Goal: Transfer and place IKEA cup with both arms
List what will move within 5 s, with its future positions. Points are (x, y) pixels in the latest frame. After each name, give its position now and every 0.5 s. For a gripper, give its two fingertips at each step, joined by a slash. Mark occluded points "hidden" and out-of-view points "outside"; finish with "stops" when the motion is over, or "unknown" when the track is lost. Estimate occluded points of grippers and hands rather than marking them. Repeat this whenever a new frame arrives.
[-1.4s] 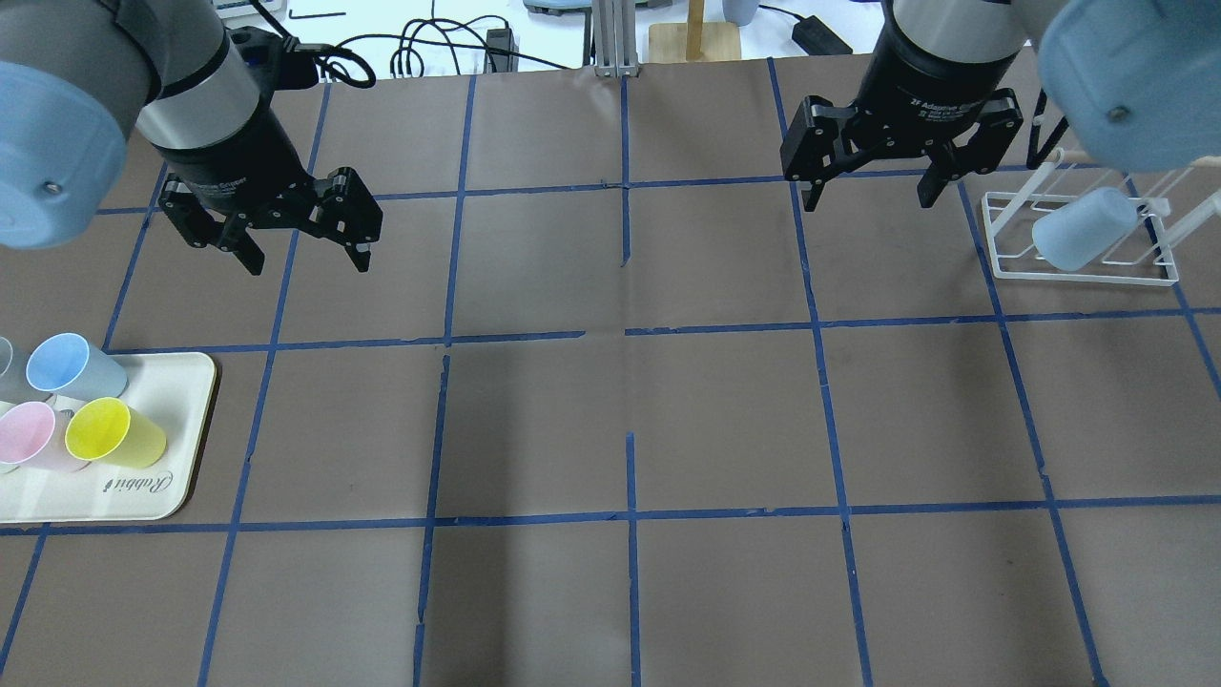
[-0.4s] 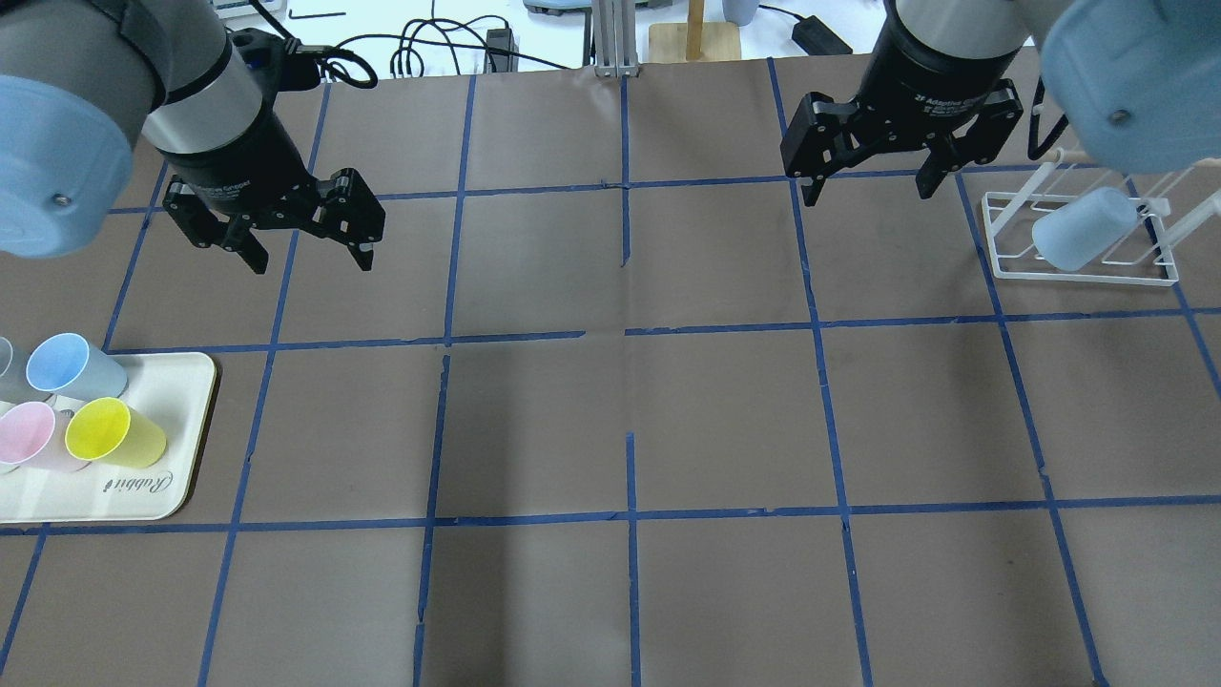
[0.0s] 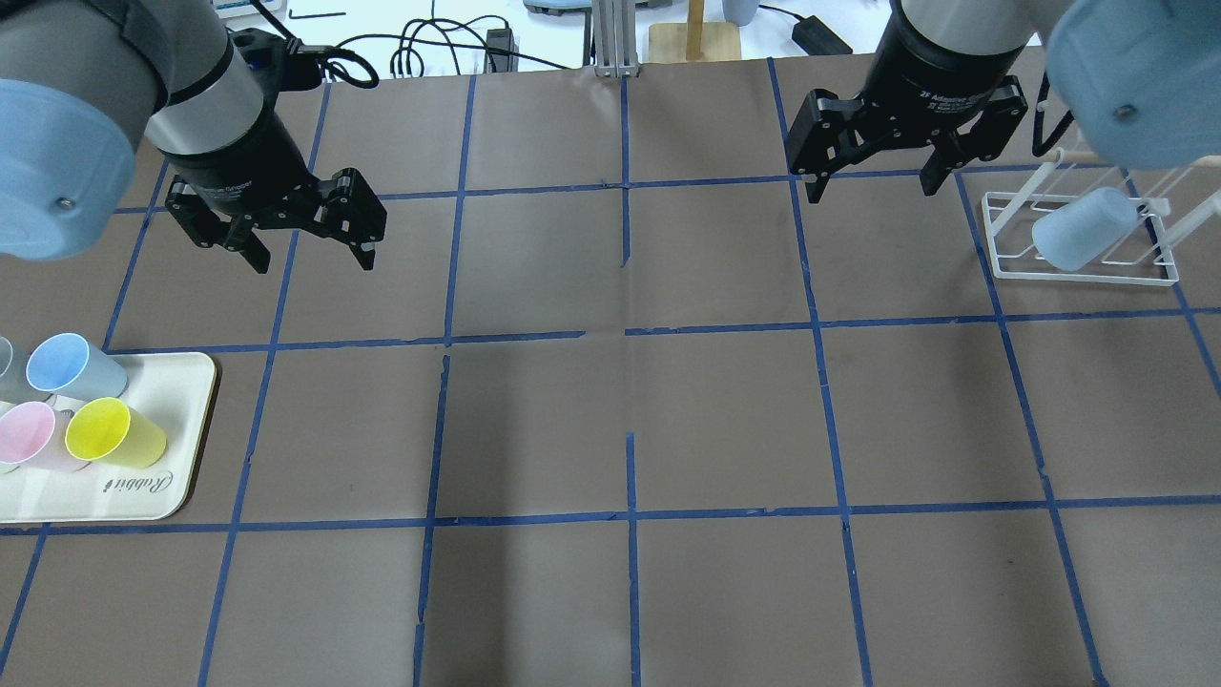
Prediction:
robot's right gripper: (814, 192)/(920, 186) (827, 189)/(931, 177) (915, 188)/(996, 140) (1061, 198)/(1105, 132) (1122, 209)/(1149, 145) (1119, 216)/(1140, 157) (1105, 228)/(1125, 170) (1095, 234)/(1114, 179) (1090, 236)/(1110, 182) (1087, 239)/(1105, 186) (1086, 236)/(1101, 193)

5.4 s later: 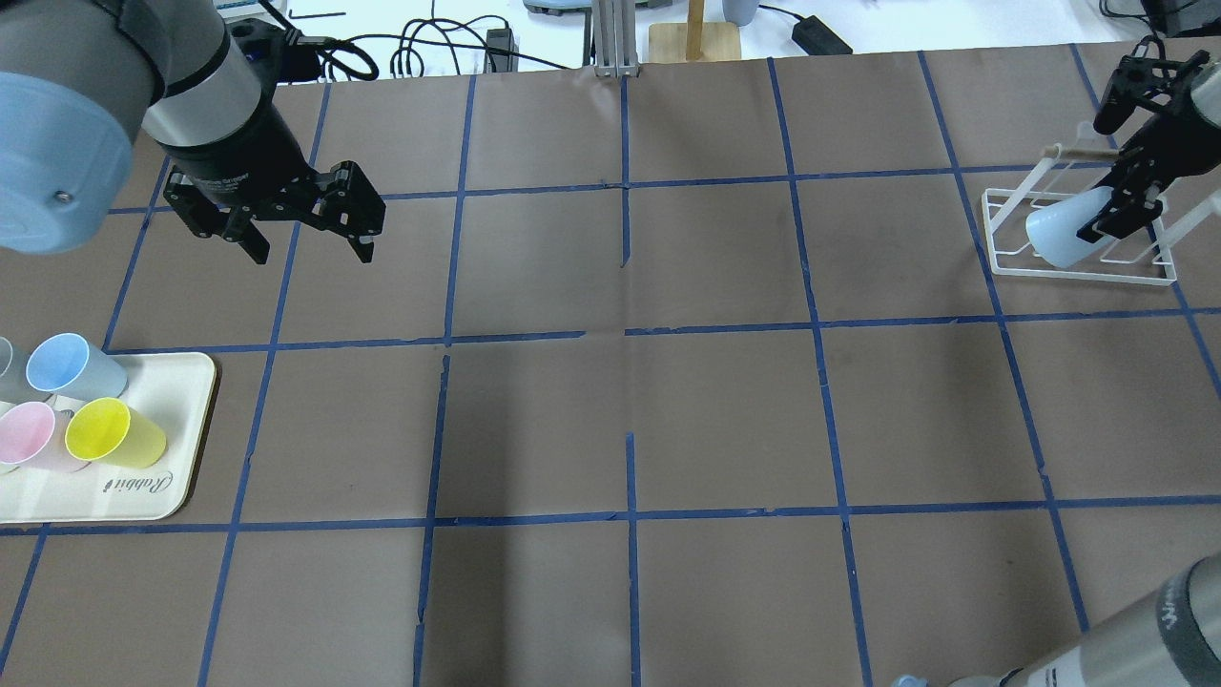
light blue cup: (1078, 225) (1099, 208) (1144, 179) (1125, 155) (998, 123) (834, 101) (725, 103) (636, 110) (612, 105) stops
robot's left gripper: (270, 256)/(365, 254) (273, 253)/(368, 253) (286, 252)/(379, 247) (341, 223)/(424, 201) (395, 201)/(454, 145) (442, 181)/(469, 95) (465, 140)/(453, 31) (484, 94)/outside (534, 133)/(505, 4) (567, 127)/outside (590, 125)/outside
robot's right gripper: (1090, 230)/(1104, 192) (1114, 214)/(1129, 172) (1165, 187)/(1184, 139) (1147, 167)/(1167, 115) (1009, 135)/(1024, 85) (842, 113)/(851, 59) (725, 128)/(728, 66) (655, 132)/(656, 67) (626, 125)/(626, 58) stops

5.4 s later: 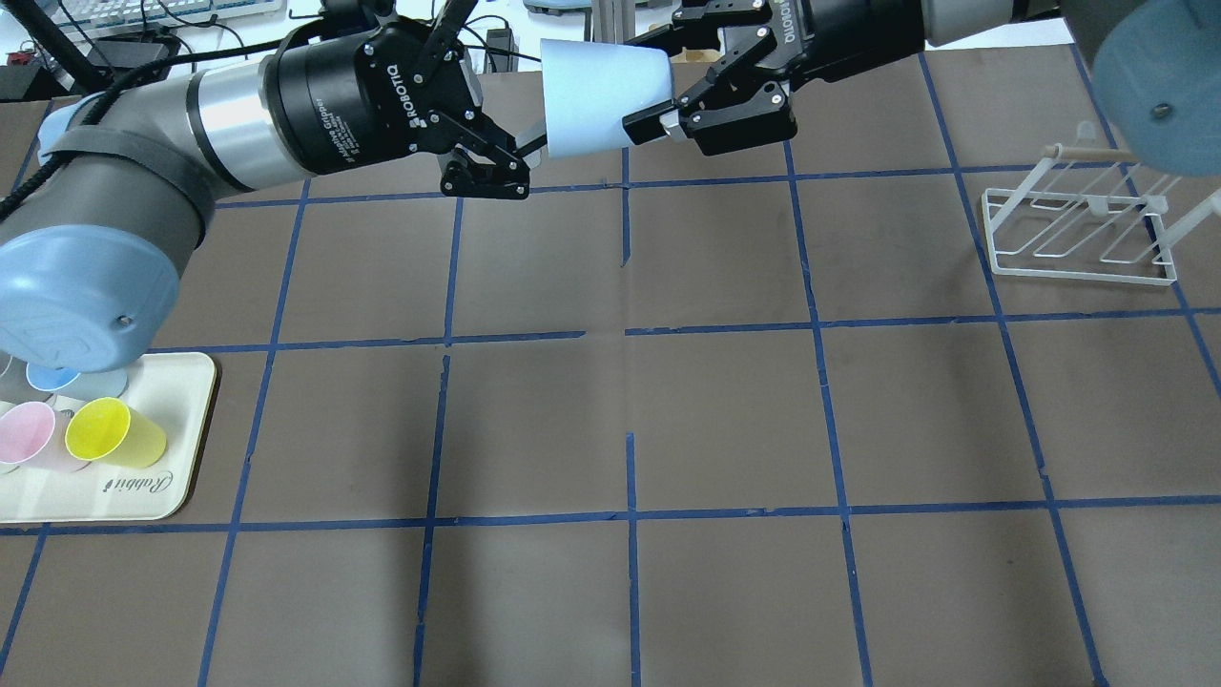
light blue cup: (607, 95) (607, 90) (607, 91) (607, 94) (607, 94) (607, 94) (607, 97) (607, 103) (603, 101) (595, 94) (499, 119)
robot's left gripper: (588, 119)/outside (573, 108)/outside (558, 132)/(543, 7) (556, 119)/outside (564, 121)/outside (588, 114)/outside (612, 73)/(614, 35) (613, 60)/(614, 47) (611, 60)/(612, 42) (594, 52)/(594, 45) (505, 81)/(505, 77)
robot's right gripper: (621, 126)/(622, 59) (622, 125)/(622, 59) (622, 126)/(623, 60) (622, 129)/(623, 62) (622, 129)/(623, 62) (622, 129)/(623, 62) (622, 128)/(623, 62) (624, 133)/(627, 62) (637, 138)/(644, 57) (710, 174)/(733, 108) (811, 206)/(861, 152)

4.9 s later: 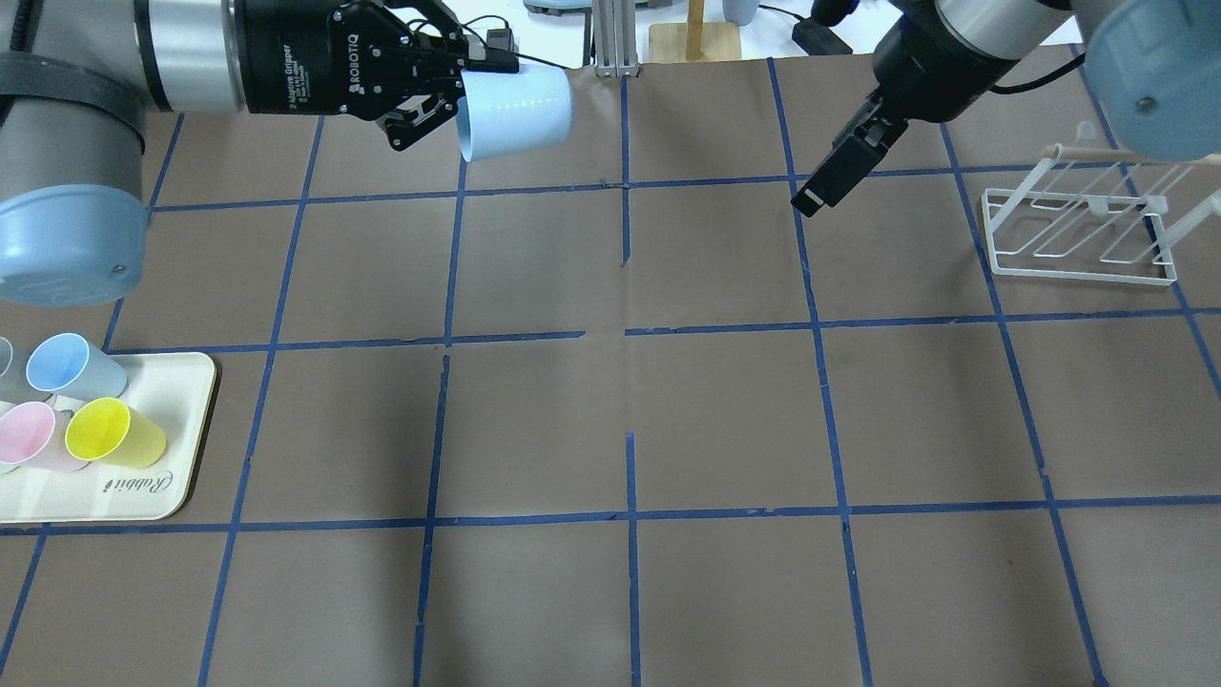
light blue cup: (513, 109) (417, 174) (291, 252) (156, 302) (126, 331) (120, 356) (129, 372) stops
robot's left gripper: (520, 72)/(520, 68) (440, 141)/(442, 138) (325, 231)/(327, 230) (181, 295)/(183, 295) (149, 318)/(151, 318) (142, 346)/(144, 346) (156, 367)/(159, 367) (154, 375)/(161, 376) (111, 368)/(158, 374) (80, 317)/(157, 315) (131, 256)/(222, 248)
robot's right gripper: (796, 203)/(841, 147) (863, 205)/(944, 170) (848, 187)/(949, 189) (825, 181)/(927, 191) stops

